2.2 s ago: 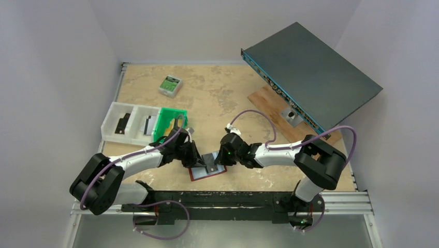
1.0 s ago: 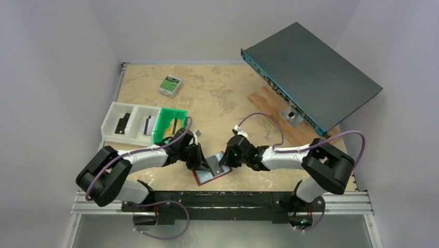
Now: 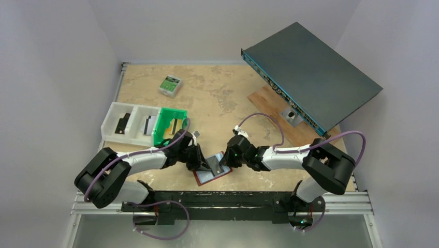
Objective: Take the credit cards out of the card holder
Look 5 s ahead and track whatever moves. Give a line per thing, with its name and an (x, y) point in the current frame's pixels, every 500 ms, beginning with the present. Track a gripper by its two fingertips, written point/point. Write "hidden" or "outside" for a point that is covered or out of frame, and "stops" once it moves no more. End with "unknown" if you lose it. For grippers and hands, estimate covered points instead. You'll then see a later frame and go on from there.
black card: (214, 165) (213, 166) (211, 167) (207, 168) (204, 170) (202, 168) (204, 160) (206, 149) (207, 145) stops
robot's left gripper: (211, 169)/(211, 169) (209, 170)/(209, 170) (207, 171)/(207, 171) (205, 171)/(205, 171) (200, 174)/(200, 174) (200, 171)/(200, 171) (201, 166)/(201, 166) (203, 152)/(203, 152) (204, 149)/(204, 149) stops
robot's right gripper: (222, 163)/(222, 163) (222, 163)/(222, 163) (222, 163)/(222, 163) (222, 163)/(222, 163) (224, 163)/(224, 163) (220, 158)/(229, 158) (213, 161)/(224, 159) (215, 150)/(222, 150) (214, 148)/(216, 149) (213, 149)/(213, 149) (212, 151)/(212, 151)

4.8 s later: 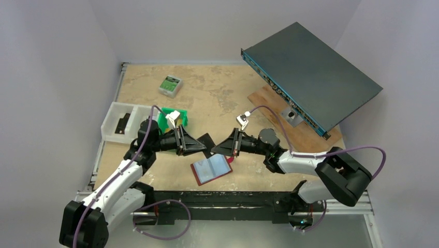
black card: (207, 145) (207, 145) (200, 144) (176, 134) (132, 126) hidden hidden hidden hidden (121, 126) (121, 126)
robot's left gripper: (204, 148)/(205, 146) (205, 145)/(205, 145) (200, 147)/(200, 147) (174, 133)/(174, 133) (131, 119)/(131, 119) (110, 120)/(110, 120) (118, 117)/(118, 117) (115, 118)/(126, 117) (131, 120)/(146, 115) (166, 151)/(179, 146) (173, 161)/(185, 155)
robot's right gripper: (212, 151)/(212, 151) (212, 152)/(212, 152) (213, 148)/(219, 151) (220, 145)/(234, 146) (223, 147)/(238, 146) (223, 148)/(239, 145) (222, 148)/(238, 145) (222, 148)/(239, 145) (223, 148)/(240, 145) (209, 161)/(223, 156) (199, 171)/(210, 167)

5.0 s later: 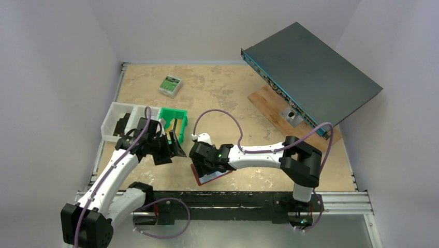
robot's left gripper: (173, 161)/(185, 155) (174, 163)/(186, 156) (176, 165)/(188, 158) (190, 166)/(192, 164) (198, 167)/(198, 167) (201, 165)/(201, 165) (210, 164)/(210, 164) (216, 164)/(216, 164) (196, 165)/(196, 165) (194, 170)/(194, 170) (194, 171)/(194, 171)
robot's right gripper: (200, 171)/(210, 167) (201, 172)/(209, 168) (202, 172)/(209, 170) (209, 169)/(209, 169) (208, 171)/(208, 171) (205, 171)/(210, 171) (209, 161)/(217, 161) (216, 161)/(224, 161) (209, 169)/(213, 168) (205, 172)/(209, 171) (204, 173)/(210, 173)

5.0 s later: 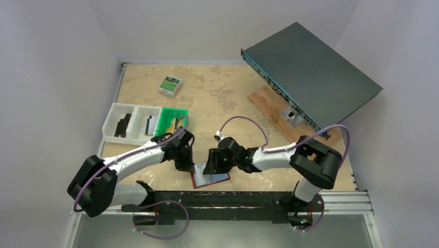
silver card: (202, 174) (203, 174) (208, 173) (210, 173) (211, 172) (213, 172) (215, 171) (216, 170) (219, 168) (222, 164) (218, 153)
robot's left gripper: (194, 171)/(194, 171) (197, 172)/(197, 172) (201, 172)/(201, 172) (202, 172)/(202, 172) (202, 172)/(202, 172) (202, 172)/(202, 172) (202, 172)/(202, 172) (202, 172)/(202, 172) (202, 172)/(202, 172) (199, 170)/(199, 170) (196, 153)/(206, 151)
robot's right gripper: (204, 173)/(210, 173) (204, 173)/(209, 173) (210, 172)/(214, 173) (215, 173)/(216, 173) (217, 173)/(217, 173) (218, 172)/(218, 172) (220, 171)/(221, 172) (218, 172)/(218, 172) (222, 168)/(222, 168) (226, 164)/(226, 164) (222, 154)/(222, 154)

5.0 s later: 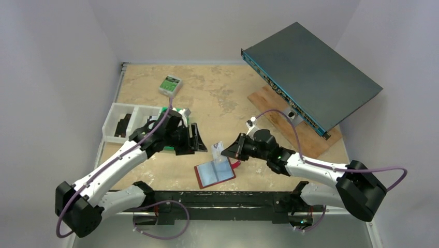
silver card: (218, 152) (213, 143) (212, 144) (210, 142) (181, 134) (148, 129) (146, 125) (149, 126) hidden hidden (149, 126)
robot's left gripper: (195, 152)/(206, 149) (201, 150)/(208, 145) (209, 145)/(212, 142) (211, 142)/(211, 142) (186, 134)/(186, 134) (140, 128)/(140, 128) (141, 117)/(141, 117) (137, 119)/(150, 117) (144, 127)/(161, 123) (177, 153)/(192, 149) (181, 163)/(194, 157)
robot's right gripper: (222, 153)/(222, 153) (218, 144)/(218, 144) (216, 144)/(216, 144) (214, 143)/(216, 146) (219, 139)/(230, 143) (227, 139)/(242, 143) (229, 138)/(244, 141) (230, 141)/(246, 144) (228, 147)/(244, 148) (212, 164)/(228, 161) (201, 173)/(212, 170)

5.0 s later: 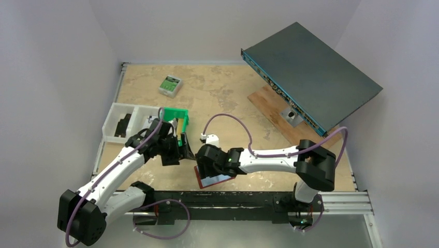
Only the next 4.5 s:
robot's left gripper: (181, 163)/(194, 158) (181, 164)/(195, 158) (181, 165)/(195, 158) (185, 167)/(194, 163) (196, 170)/(196, 170) (201, 171)/(201, 171) (202, 170)/(202, 170) (213, 165)/(213, 165) (220, 165)/(220, 165) (196, 155)/(197, 155)
robot's right gripper: (201, 173)/(211, 170) (204, 175)/(213, 171) (205, 175)/(212, 173) (209, 174)/(209, 174) (209, 174)/(209, 174) (210, 174)/(211, 174) (209, 171)/(214, 171) (214, 163)/(223, 163) (219, 163)/(227, 162) (205, 167)/(214, 165)

